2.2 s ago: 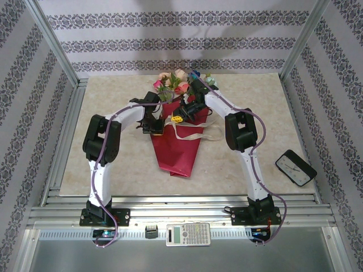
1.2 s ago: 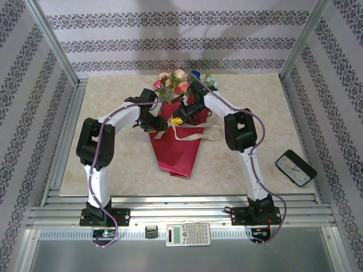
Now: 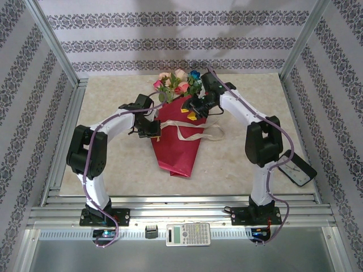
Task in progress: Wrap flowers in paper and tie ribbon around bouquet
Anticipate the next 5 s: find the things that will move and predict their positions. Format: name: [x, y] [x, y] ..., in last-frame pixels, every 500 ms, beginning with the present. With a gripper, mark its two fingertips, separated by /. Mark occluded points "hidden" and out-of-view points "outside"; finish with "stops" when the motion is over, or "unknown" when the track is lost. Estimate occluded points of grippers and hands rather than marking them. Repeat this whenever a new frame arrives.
cream ribbon: [190, 129] [190, 129] [190, 128] [188, 128] [180, 128] [175, 128] [175, 128] [176, 127] [178, 127] stops
robot's left gripper: [159, 135]/[159, 135] [160, 134]/[160, 134] [160, 132]/[160, 132] [146, 127]/[146, 127] [124, 136]/[124, 136] [127, 133]/[127, 133] [127, 133]/[127, 132] [127, 133]/[127, 133] [119, 130]/[119, 130] [117, 140]/[122, 133] [143, 138]/[146, 127]
robot's right gripper: [182, 112]/[188, 117] [187, 119]/[192, 127] [189, 123]/[191, 128] [202, 121]/[202, 121] [215, 115]/[215, 116] [194, 121]/[197, 129] [197, 126]/[198, 128] [209, 118]/[209, 118] [239, 118]/[239, 119] [235, 122]/[235, 122] [234, 122]/[234, 122]

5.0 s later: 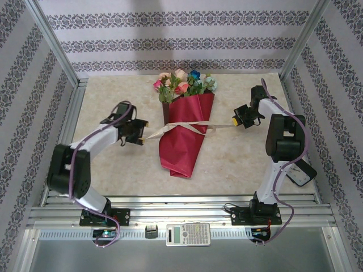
cream ribbon: [180, 128] [180, 126] [184, 127] [184, 127] [184, 128] [185, 128] [187, 127] [187, 127] [187, 127] [187, 126] [189, 125]
robot's left gripper: [144, 139]/[146, 127] [158, 132]/[158, 129] [142, 127]/[142, 127] [139, 134]/[139, 129] [151, 140]/[153, 129] [164, 133]/[165, 129] [168, 129]/[168, 129] [168, 128]/[168, 128] [168, 128]/[168, 128] [168, 128]/[168, 128] [155, 124]/[155, 124]
robot's right gripper: [234, 122]/[234, 122] [234, 122]/[234, 122] [243, 123]/[243, 123] [245, 123]/[245, 123] [245, 123]/[245, 123] [245, 123]/[245, 123] [238, 121]/[242, 129] [212, 117]/[214, 126] [210, 121]/[211, 127] [212, 123]/[212, 123] [229, 118]/[229, 118]

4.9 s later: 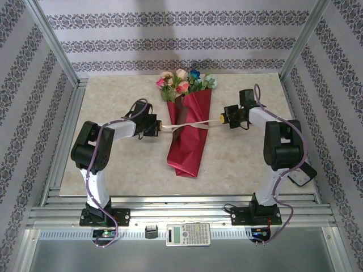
flower bouquet in red paper: [188, 120] [195, 117] [194, 116] [192, 114] [189, 115] [186, 116] [186, 116] [186, 116] [184, 115] [183, 115] [188, 116]
cream ribbon: [188, 125] [192, 124] [191, 123] [188, 123] [184, 125] [182, 127] [181, 129] [181, 128] [180, 127] [179, 127] [182, 129]
robot's left gripper: [160, 126]/[160, 125] [143, 124]/[143, 124] [137, 121]/[137, 121] [127, 119]/[127, 119] [119, 120]/[119, 120] [129, 126]/[125, 116] [154, 133]/[154, 122] [165, 127]/[165, 126] [161, 122]/[161, 122] [157, 122]/[157, 122] [157, 127]/[158, 117]
robot's right gripper: [222, 119]/[222, 119] [244, 119]/[244, 119] [248, 120]/[248, 120] [246, 121]/[246, 122] [250, 124]/[250, 124] [253, 124]/[253, 133] [207, 126]/[209, 137] [197, 128]/[197, 129] [206, 126]/[206, 126] [214, 126]/[214, 126] [223, 129]/[223, 129]

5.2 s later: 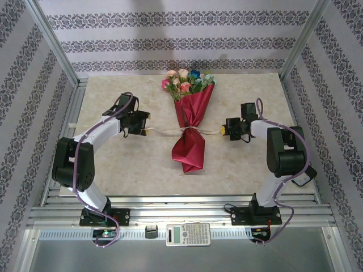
cream ribbon: [184, 129] [184, 129] [184, 129] [185, 129] [189, 128] [191, 128] [192, 127] [192, 127] [193, 127] [195, 127] [193, 123]
robot's left gripper: [147, 130]/[149, 119] [142, 132]/[145, 123] [146, 130]/[146, 129] [156, 111]/[156, 111] [181, 110]/[181, 110] [177, 106]/[177, 106] [179, 106]/[179, 106] [181, 102]/[181, 102] [189, 108]/[189, 108] [190, 109]/[190, 109] [197, 111]/[197, 111]
robot's right gripper: [222, 130]/[222, 130] [223, 132]/[223, 132] [220, 132]/[220, 132] [219, 132]/[219, 132] [213, 133]/[214, 136] [247, 125]/[252, 133] [264, 129]/[269, 136] [264, 128]/[269, 135] [262, 127]/[268, 135] [261, 123]/[261, 123] [216, 90]/[216, 90]

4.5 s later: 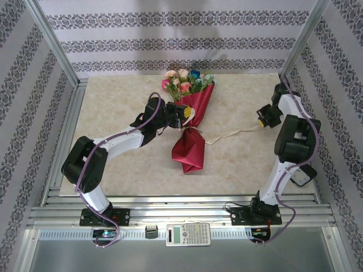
cream ribbon: [195, 127] [193, 123] [186, 116] [172, 114] [167, 131] [164, 135] [164, 136] [167, 134] stops
robot's left gripper: [190, 109]/[190, 109] [197, 111]/[197, 111] [198, 128]/[198, 128] [200, 137]/[200, 137] [198, 138]/[198, 138] [196, 135]/[196, 135] [181, 120]/[181, 120] [175, 116]/[175, 116] [168, 108]/[168, 108] stops
robot's right gripper: [261, 124]/[261, 124] [217, 90]/[217, 91] [187, 76]/[187, 76] [148, 81]/[148, 81] [137, 132]/[145, 132] [169, 89]/[177, 92] [198, 111]/[202, 113] [194, 125]/[198, 129] [194, 124]/[197, 128] [189, 124]/[192, 128] [189, 124]/[191, 129]

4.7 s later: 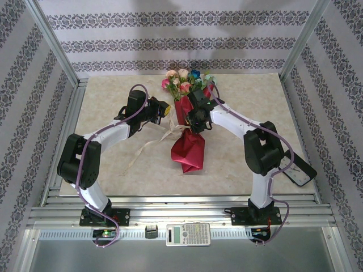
cream ribbon: [166, 133] [166, 132] [166, 132] [166, 131] [167, 131] [169, 128] [173, 124] [175, 122] stops
robot's left gripper: [169, 106]/[169, 106] [169, 106]/[169, 106] [170, 105]/[170, 105] [170, 104]/[170, 104] [170, 104]/[170, 104] [172, 104]/[172, 104] [177, 97]/[177, 97] [181, 99]/[181, 99] [182, 94]/[182, 94] [182, 95]/[182, 95] [179, 95]/[179, 95]
robot's right gripper: [189, 123]/[192, 129] [190, 127]/[191, 127] [194, 122]/[194, 122] [187, 122]/[189, 128] [190, 126]/[190, 127] [192, 121]/[192, 121] [196, 110]/[196, 110] [195, 111]/[195, 112] [198, 104]/[199, 109] [167, 127]/[173, 130] [152, 133]/[162, 136]

